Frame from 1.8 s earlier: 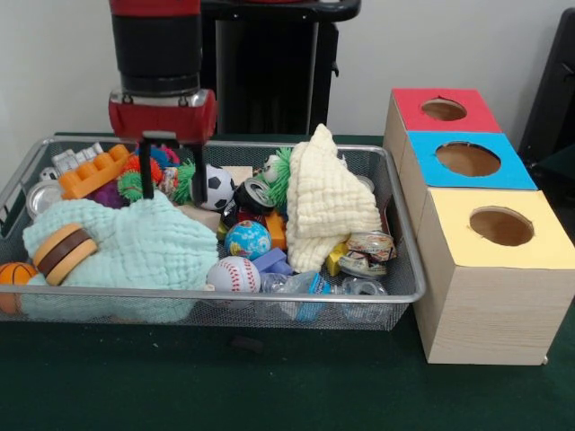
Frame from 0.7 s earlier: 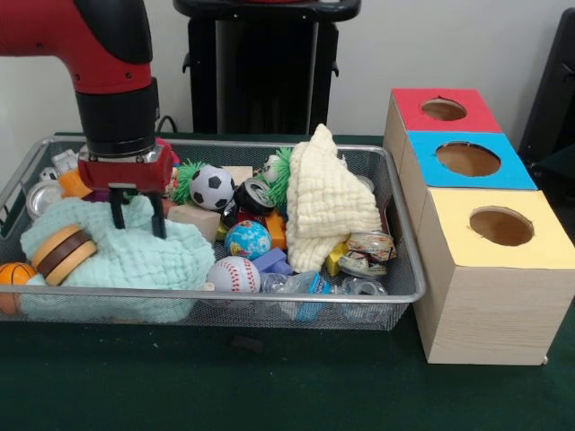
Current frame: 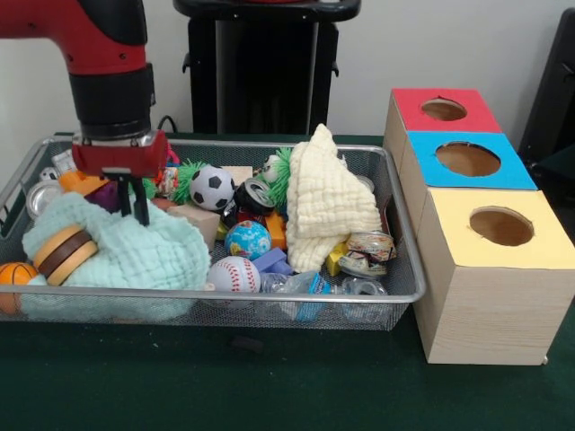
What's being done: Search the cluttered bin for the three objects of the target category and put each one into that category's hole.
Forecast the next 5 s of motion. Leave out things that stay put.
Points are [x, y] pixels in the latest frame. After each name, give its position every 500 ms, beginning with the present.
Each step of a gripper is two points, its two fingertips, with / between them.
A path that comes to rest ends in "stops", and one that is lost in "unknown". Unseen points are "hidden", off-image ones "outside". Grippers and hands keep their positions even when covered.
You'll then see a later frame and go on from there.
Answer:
gripper: [133, 230]/[133, 230] [163, 159]/[163, 159] [249, 136]/[249, 136] [311, 121]/[293, 122] [238, 128]/[204, 126] [171, 160]/[137, 157] [190, 201]/[155, 199] [204, 229]/[171, 228] [158, 263]/[125, 261] [127, 280]/[94, 277] [135, 282]/[102, 279]

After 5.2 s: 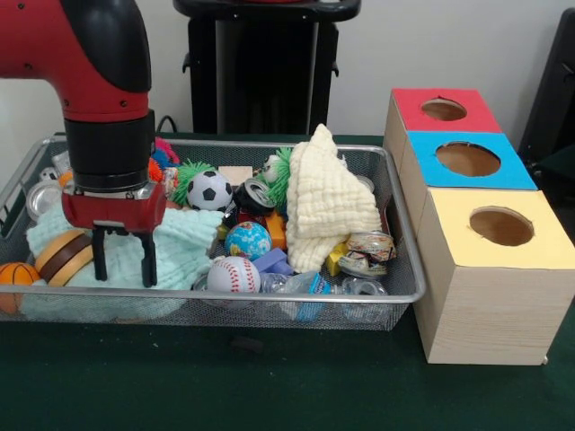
gripper: [140, 284]/[106, 282] [120, 286]/[120, 286] [134, 237]/[134, 237] [147, 143]/[147, 143] [205, 103]/[163, 100] [212, 143]/[171, 141] [210, 201]/[173, 199] [193, 210]/[160, 208] [176, 227]/[145, 224] [167, 237]/[135, 234] [151, 246]/[149, 246]

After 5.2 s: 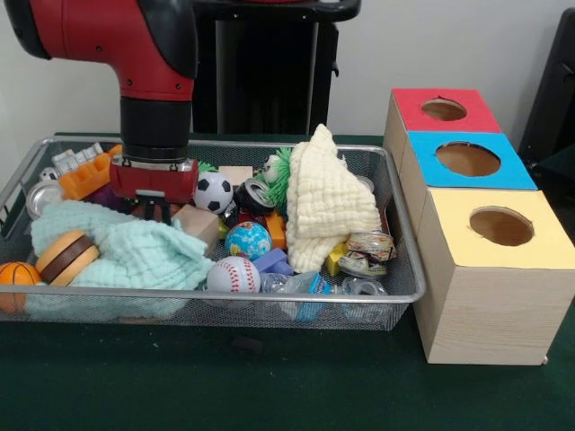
mint green cloth: [117, 262] [117, 257] [124, 250] stops
gripper: [153, 249]/[153, 249] [147, 224]/[147, 224] [147, 151]/[147, 151] [191, 111]/[191, 111] [257, 104]/[219, 99] [197, 119]/[159, 113] [165, 147]/[129, 140] [206, 181]/[171, 176] [237, 203]/[203, 200] [236, 225]/[201, 222] [227, 241]/[192, 238]

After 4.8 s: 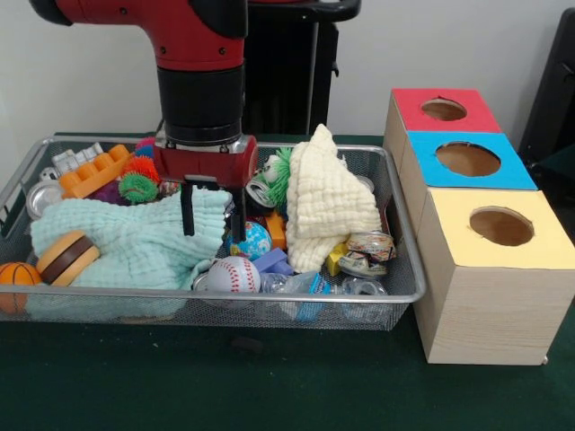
mint green cloth: [125, 251] [125, 251] [125, 251] [125, 251] [125, 251] [125, 251] [123, 252] [122, 252] [124, 249] [140, 242] [183, 223]
toy burger: [67, 259] [67, 259] [67, 259] [67, 259] [67, 259] [67, 259] [67, 259] [67, 259] [68, 259] [71, 264] [75, 272]
gripper: [229, 237]/[194, 234] [225, 243]/[190, 241] [214, 243]/[179, 241] [182, 237]/[148, 234] [178, 243]/[145, 240] [185, 253]/[153, 251] [181, 253]/[149, 251] [160, 248]/[160, 248] [161, 237]/[161, 237] [180, 214]/[180, 214] [223, 187]/[223, 187]

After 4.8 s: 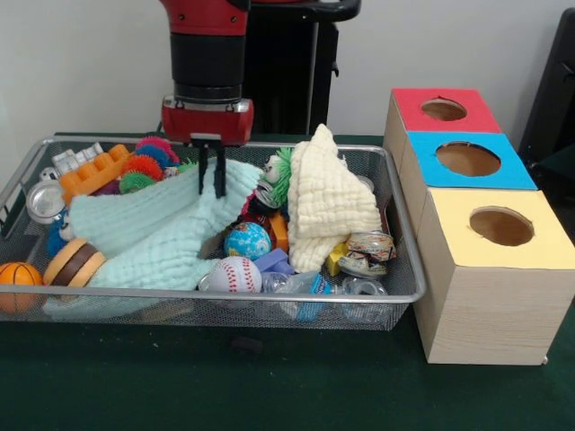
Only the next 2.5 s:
mint green cloth: [153, 236] [214, 210] [247, 198] [249, 190] [249, 189] [245, 187]
cream cloth: [327, 201] [330, 200] [341, 199] stops
gripper: [207, 195]/[207, 195] [265, 170]/[265, 170] [294, 152]/[294, 152] [290, 144]/[290, 144] [289, 142]/[289, 142] [279, 140]/[279, 140]

